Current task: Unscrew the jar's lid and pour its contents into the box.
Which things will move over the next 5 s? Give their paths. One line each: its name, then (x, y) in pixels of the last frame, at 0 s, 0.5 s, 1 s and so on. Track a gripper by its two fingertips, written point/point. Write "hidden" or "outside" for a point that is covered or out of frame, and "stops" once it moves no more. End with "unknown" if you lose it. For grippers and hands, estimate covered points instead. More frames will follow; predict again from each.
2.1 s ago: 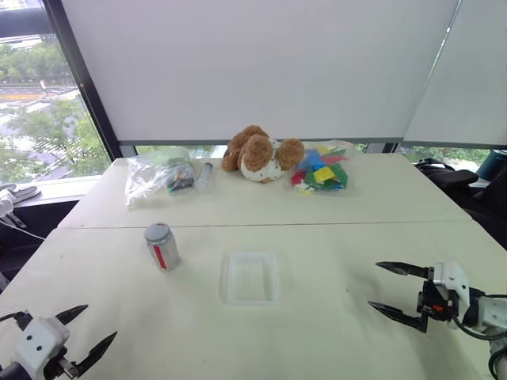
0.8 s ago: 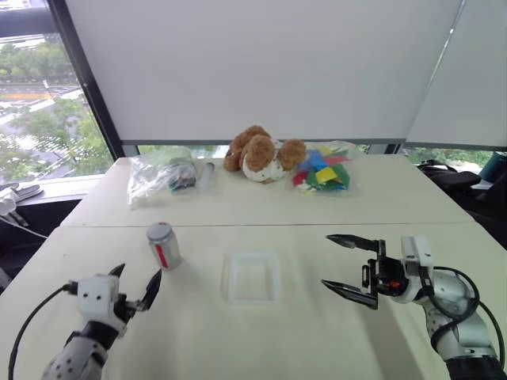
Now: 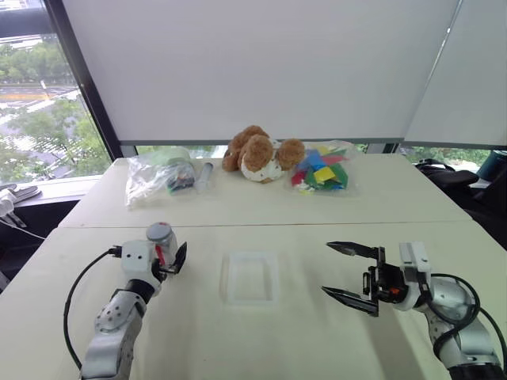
silver jar with red stripe: (164, 249) (188, 243) (218, 240) (243, 246) (249, 251) (253, 266) (252, 274) (240, 254) (242, 254) (241, 255) (241, 259)
grey jar lid with red mark: (159, 232) (185, 225) (215, 220) (241, 225) (247, 230) (252, 244) (251, 251) (238, 233) (241, 233) (240, 234) (239, 237)
left gripper: (149, 239)/(186, 241) (181, 232)/(206, 241) (217, 228)/(231, 245) (241, 231)/(254, 253) (247, 235)/(261, 258) (254, 248)/(266, 276) (252, 253)/(264, 286) (240, 238)/(254, 260) (242, 238)/(256, 260) (242, 239)/(255, 261) (243, 243)/(255, 265)
right gripper: (326, 244)/(321, 287) (292, 222)/(287, 262) (254, 201)/(247, 238) (231, 207)/(221, 242) (228, 211)/(221, 246) (227, 226)/(234, 261) (233, 222)/(252, 269) (240, 207)/(242, 249) (228, 205)/(222, 242) (235, 207)/(233, 243) (247, 203)/(246, 237)

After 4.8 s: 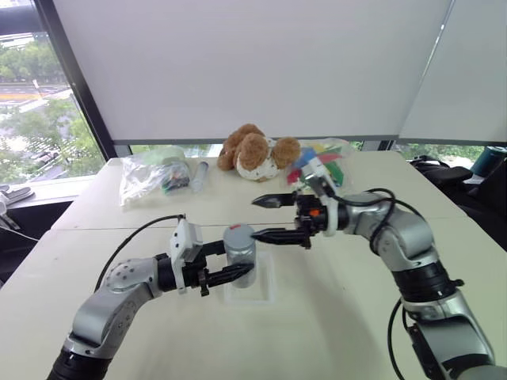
silver jar with red stripe: (241, 259) (241, 258) (242, 257) (242, 256) (242, 257) (242, 257) (242, 256) (233, 253) (225, 246) (213, 238) (212, 231)
grey jar lid with red mark: (239, 237) (240, 237) (240, 236) (240, 235) (240, 236) (241, 236) (241, 233) (316, 230) hidden hidden hidden
left gripper: (242, 243)/(255, 265) (243, 242)/(255, 264) (243, 241)/(256, 263) (243, 241)/(256, 263) (243, 241)/(256, 263) (243, 241)/(256, 264) (243, 241)/(257, 263) (234, 238)/(247, 260) (226, 233)/(239, 254) (214, 226)/(227, 245) (214, 220)/(222, 242)
right gripper: (251, 202)/(250, 235) (242, 205)/(240, 239) (233, 209)/(230, 242) (233, 211)/(232, 245) (246, 206)/(250, 240) (230, 213)/(233, 250) (225, 217)/(228, 243) (307, 216)/(301, 233) (351, 224)/(337, 242) (362, 229)/(346, 255) (317, 244)/(313, 284)

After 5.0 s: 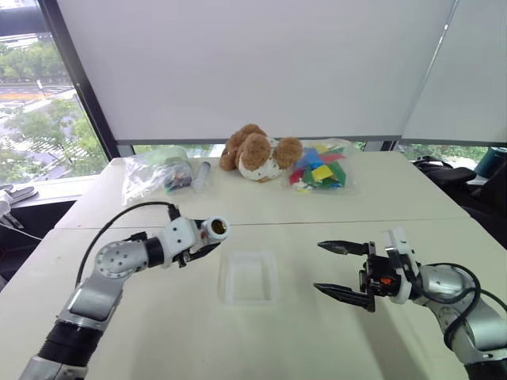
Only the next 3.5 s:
silver jar with red stripe: (212, 231) (231, 226) (223, 222) (202, 220) (147, 241) (77, 265) (78, 272) (78, 272)
left gripper: (214, 220)/(222, 242) (234, 221)/(242, 221) (221, 217)/(236, 219) (200, 211)/(217, 221) (139, 232)/(159, 235) (64, 255)/(90, 255) (61, 258)/(100, 260) (48, 280)/(87, 283)
right gripper: (317, 244)/(313, 284) (327, 250)/(320, 287) (325, 247)/(318, 284) (322, 241)/(314, 280) (310, 233)/(303, 275) (302, 236)/(297, 279) (301, 234)/(296, 276) (322, 244)/(315, 286)

